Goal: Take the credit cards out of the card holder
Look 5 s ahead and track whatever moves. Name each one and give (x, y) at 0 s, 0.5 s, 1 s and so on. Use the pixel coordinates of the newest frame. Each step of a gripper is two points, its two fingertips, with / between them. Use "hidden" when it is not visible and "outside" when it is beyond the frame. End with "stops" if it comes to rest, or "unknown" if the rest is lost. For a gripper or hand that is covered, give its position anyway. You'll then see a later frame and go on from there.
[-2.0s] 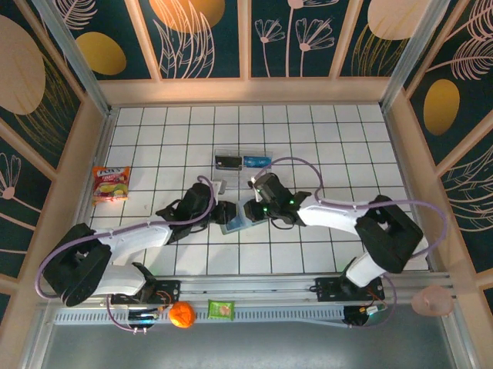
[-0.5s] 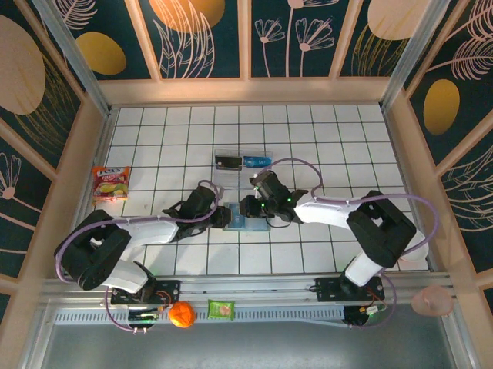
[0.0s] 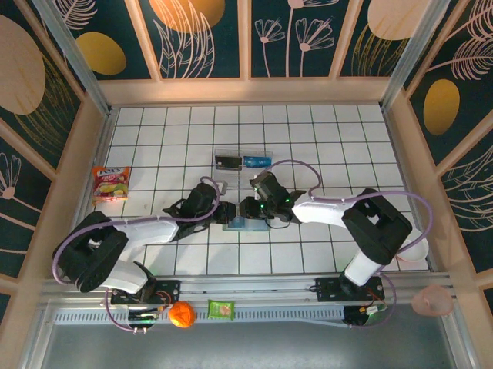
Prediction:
robot's left gripper: (231, 204)/(235, 204) (225, 211)/(228, 211) (224, 212)/(227, 212) (224, 211)/(227, 211) (224, 211)/(227, 211) (230, 203)/(230, 203) (230, 207)/(230, 207) stops

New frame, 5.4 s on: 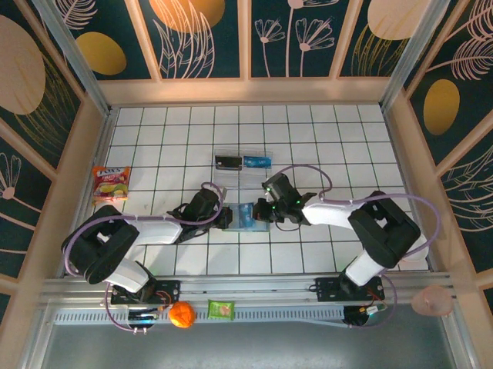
blue credit card: (246, 216) (256, 204) (249, 179) hidden hidden hidden (254, 164) stops
robot's left gripper: (230, 209)/(230, 209) (230, 208)/(233, 209) (217, 193)/(240, 195) (205, 194)/(228, 194) (194, 200)/(218, 198) (190, 202)/(216, 199) (189, 201)/(215, 198) (190, 202)/(215, 199) (191, 200)/(216, 196) (189, 196)/(214, 191) (188, 199)/(212, 195)
robot's right gripper: (253, 211)/(253, 211) (259, 199)/(259, 199) (252, 177)/(252, 177) (249, 162)/(249, 162) (254, 156)/(254, 156) (258, 156)/(258, 156) (257, 158)/(257, 158) (256, 158)/(257, 155) (249, 137)/(253, 129) (255, 145)/(261, 143) (258, 177)/(258, 177)

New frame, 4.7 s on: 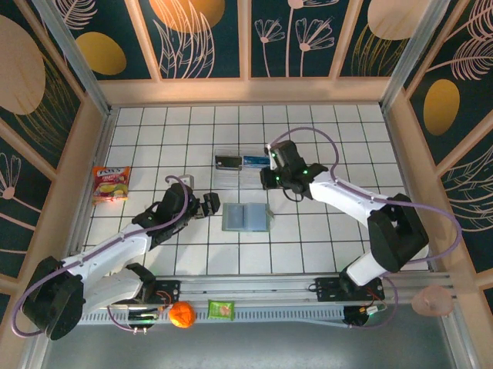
robot's left gripper: (189, 197)/(213, 192) (187, 197)/(211, 193) (187, 197)/(211, 193) (188, 197)/(211, 193) (188, 198)/(211, 194) (185, 197)/(209, 192) (182, 201)/(206, 196) (182, 201)/(206, 196) (205, 205)/(214, 204) (223, 211)/(224, 211) (226, 212)/(226, 212)
robot's right gripper: (262, 173)/(264, 173) (254, 169)/(254, 169) (256, 162)/(256, 162) (255, 157)/(257, 156) (254, 160)/(256, 160) (236, 184)/(244, 181) (226, 216)/(235, 210) (226, 219)/(232, 214) (233, 215)/(233, 215) (229, 211)/(229, 211) (233, 211)/(233, 211)

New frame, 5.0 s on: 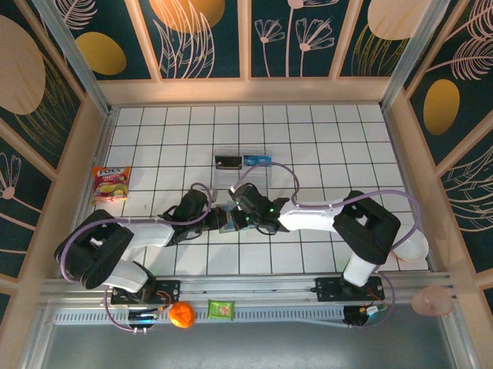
robot's left gripper: (226, 212)/(226, 212) (227, 212)/(227, 212) (227, 212)/(227, 212) (247, 208)/(247, 208) (253, 211)/(253, 211) (225, 207)/(228, 207) (221, 211)/(222, 211) (221, 210)/(222, 210) (221, 210)/(221, 210) (221, 210)/(221, 210) (222, 200)/(224, 200)
robot's right gripper: (233, 211)/(233, 211) (249, 210)/(256, 208) (233, 202)/(238, 201) (254, 196)/(259, 195) (259, 198)/(264, 197) (240, 211)/(243, 210) (232, 209)/(237, 208) (231, 215)/(236, 214) (233, 213)/(238, 212) (232, 206)/(239, 204) (236, 202)/(240, 201)

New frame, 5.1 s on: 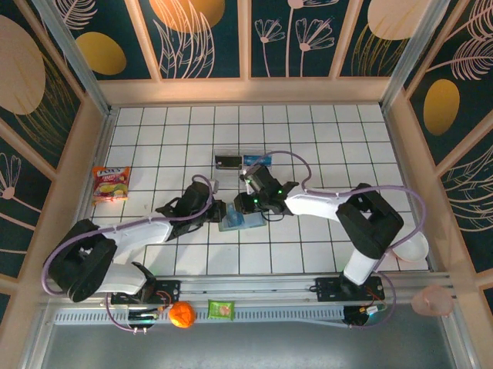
blue credit card: (234, 215) (234, 215) (234, 215) (235, 215) (237, 215) (238, 217) (237, 218) (239, 217) (243, 208) (249, 185) (255, 162)
robot's left gripper: (223, 202)/(224, 202) (221, 207)/(222, 207) (223, 207)/(223, 207) (223, 207)/(223, 207) (223, 207)/(223, 207) (223, 207)/(223, 207) (223, 208)/(223, 208) (223, 209)/(223, 209) (223, 209)/(223, 209) (222, 204)/(232, 204) (213, 195)/(236, 196)
robot's right gripper: (235, 203)/(240, 202) (236, 207)/(241, 205) (236, 207)/(241, 206) (239, 207)/(239, 207) (246, 205)/(246, 205) (239, 209)/(242, 208) (240, 211)/(245, 211) (242, 210)/(242, 211) (250, 205)/(250, 205) (247, 189)/(247, 189) (252, 155)/(252, 155)

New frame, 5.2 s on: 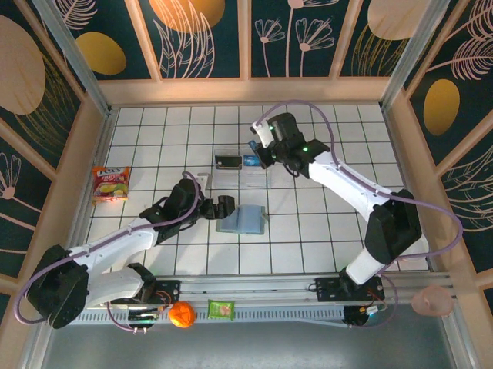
robot's left gripper: (208, 195)/(231, 196) (198, 198)/(223, 197) (193, 195)/(219, 193) (190, 194)/(216, 191) (190, 195)/(216, 192) (190, 196)/(216, 192) (192, 195)/(218, 191) (183, 191)/(208, 185) (174, 200)/(199, 193) stops
robot's right gripper: (259, 145)/(259, 145) (253, 139)/(253, 139) (253, 145)/(253, 145) (253, 152)/(253, 151) (256, 150)/(256, 150) (257, 154)/(257, 154) (251, 141)/(253, 135) (247, 137)/(255, 132) (222, 215)/(230, 210) (219, 218)/(227, 212) (223, 219)/(225, 218)

